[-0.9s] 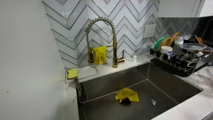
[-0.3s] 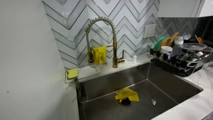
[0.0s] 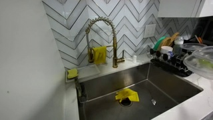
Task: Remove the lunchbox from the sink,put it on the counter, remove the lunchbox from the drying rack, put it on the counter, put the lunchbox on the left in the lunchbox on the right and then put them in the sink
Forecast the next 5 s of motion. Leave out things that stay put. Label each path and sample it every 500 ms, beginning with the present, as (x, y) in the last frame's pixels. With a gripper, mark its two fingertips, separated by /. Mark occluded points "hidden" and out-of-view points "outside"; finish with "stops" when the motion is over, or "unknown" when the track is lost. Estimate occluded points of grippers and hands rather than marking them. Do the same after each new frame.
large clear plastic lunchbox: (209, 64) (187, 61) (186, 61) (166, 76) (159, 82) (156, 83) (146, 86) (142, 87) (138, 89) (135, 92) (136, 97)
small clear lunchbox with green marking: (212, 59) (189, 56) (188, 56) (168, 71) (161, 77) (158, 78) (148, 83) (144, 85) (139, 87) (137, 91) (136, 96)
gripper: outside (196, 54)/(195, 54) (195, 53)/(194, 54) (172, 70)/(172, 71) (167, 75)/(166, 75) (163, 76)/(162, 77) (152, 81)/(152, 82) (148, 83)/(147, 83) (144, 85)/(144, 85) (142, 89)/(141, 89) (142, 88)/(139, 89)

